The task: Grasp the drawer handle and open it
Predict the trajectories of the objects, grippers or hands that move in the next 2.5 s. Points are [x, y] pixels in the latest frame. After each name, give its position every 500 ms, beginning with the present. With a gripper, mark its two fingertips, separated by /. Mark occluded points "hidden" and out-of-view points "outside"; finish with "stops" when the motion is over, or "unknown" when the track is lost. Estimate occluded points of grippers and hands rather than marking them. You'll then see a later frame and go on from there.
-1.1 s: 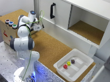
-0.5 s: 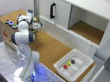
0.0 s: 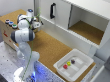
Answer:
wooden drawer with black handle: [30, 31] [30, 31] [30, 31] [30, 31] [30, 31] [33, 33]
gripper: [32, 26]/[27, 28] [32, 26]/[30, 27] [29, 26]/[29, 26] [29, 28]/[29, 28] [30, 29]/[30, 29] [33, 31]/[33, 31]

